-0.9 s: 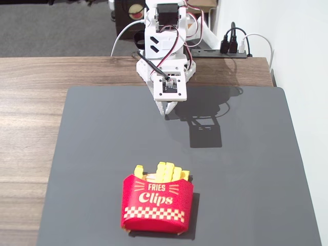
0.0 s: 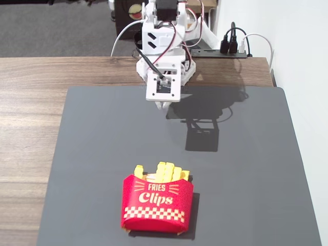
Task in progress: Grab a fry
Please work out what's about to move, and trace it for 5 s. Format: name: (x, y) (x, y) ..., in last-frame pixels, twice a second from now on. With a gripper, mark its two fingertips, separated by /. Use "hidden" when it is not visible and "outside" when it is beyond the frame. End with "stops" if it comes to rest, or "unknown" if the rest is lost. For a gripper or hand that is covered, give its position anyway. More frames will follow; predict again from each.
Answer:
yellow toy fry: (137, 186) (137, 186) (137, 186) (137, 186) (137, 186) (137, 186) (138, 180) (140, 168) (143, 155) (145, 139) (154, 105)
gripper: (162, 108)/(162, 108) (143, 111)/(160, 113) (120, 129)/(138, 131) (124, 157)/(143, 160) (127, 171)/(146, 174) (131, 179)/(148, 182) (134, 180)/(139, 181) (136, 168)/(140, 169) (143, 140)/(147, 141) (148, 119)/(152, 120) (151, 90)/(156, 90)

